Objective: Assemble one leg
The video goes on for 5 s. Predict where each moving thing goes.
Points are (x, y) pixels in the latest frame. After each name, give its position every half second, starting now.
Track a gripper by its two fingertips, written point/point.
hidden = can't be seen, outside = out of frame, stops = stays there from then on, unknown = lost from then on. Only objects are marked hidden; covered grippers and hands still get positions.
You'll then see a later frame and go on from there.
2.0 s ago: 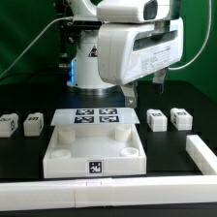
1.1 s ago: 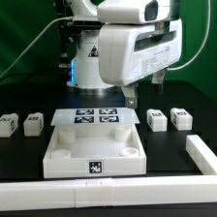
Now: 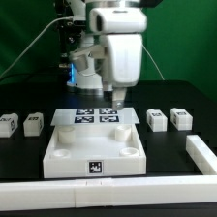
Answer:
white square tabletop: (95, 151) (95, 151) (95, 151) (94, 152) (92, 155) (89, 155) (89, 155) (122, 159) (149, 162) stops
gripper: (119, 108)/(110, 101) (101, 121)/(101, 112) (93, 138)/(93, 127) (96, 140)/(98, 129) (97, 135)/(97, 134) (97, 135)/(97, 134) (99, 135)/(99, 134) (130, 139)/(129, 138) (147, 140)/(147, 139) (147, 140)/(147, 139) (148, 146)/(145, 134)

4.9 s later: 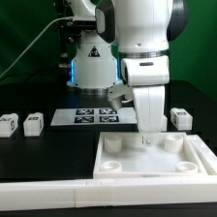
gripper: (148, 145)/(145, 135) (148, 146)/(144, 134) (147, 145)/(146, 132) (168, 120)/(188, 113) (170, 119)/(199, 113) (180, 112)/(209, 110) (173, 108)/(201, 109) (176, 111)/(204, 115) (170, 115)/(197, 118) (173, 115)/(199, 119) (174, 115)/(200, 118)

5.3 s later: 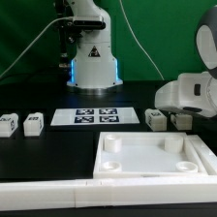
white table leg: (181, 119) (181, 119) (182, 119) (185, 117) (185, 117) (188, 104) (192, 81) (203, 75) (212, 82) (215, 90) (215, 96)
gripper: (175, 114)/(202, 118) (175, 116)/(202, 121) (175, 116)/(201, 121) (182, 118)/(194, 120) (182, 118)/(194, 120) (184, 113)/(196, 115) (187, 79)/(202, 81) (197, 74)/(213, 75) outside (211, 83)/outside outside

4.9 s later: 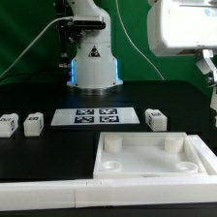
white table leg: (215, 96) (204, 113) (197, 129) (197, 135) (193, 135) (192, 141) (190, 145) stops
gripper: outside (199, 103)/(215, 102) (185, 129)/(202, 127) (190, 127)/(206, 125) (185, 127)/(202, 126) (186, 135)/(202, 133) (182, 138)/(198, 137) (173, 139)/(205, 136) (171, 140)/(206, 136) (171, 140)/(206, 136) (172, 130)/(206, 126)

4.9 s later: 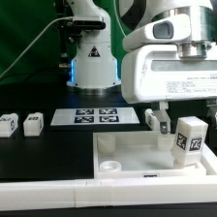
white square tabletop: (144, 161) (144, 161) (144, 161) (146, 159) (147, 159) (147, 159) (147, 159) (147, 159) (148, 160) (150, 162) (152, 163)
white table leg: (190, 145) (190, 145) (190, 145) (192, 144) (192, 144) (192, 145) (191, 145) (191, 145) (191, 146) (191, 147) (195, 148)
gripper: (173, 132)/(207, 128) (172, 133)/(207, 127) (175, 135)/(208, 130) (184, 132)/(202, 132) (183, 133)/(204, 136) (183, 133)/(204, 136) (184, 134)/(204, 138) (184, 134)/(204, 138) (184, 134)/(204, 138) (187, 135)/(203, 142) (195, 134)/(202, 143)

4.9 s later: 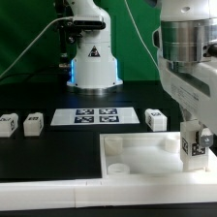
gripper: (195, 134)/(203, 143) (195, 133)/(203, 145) (185, 132)/outside (175, 143)/outside (188, 143)/(209, 144) (194, 142)/(209, 149) (199, 144)/(204, 151) (190, 144)/outside (181, 147)/outside (187, 146)/outside (186, 146)/(208, 149)

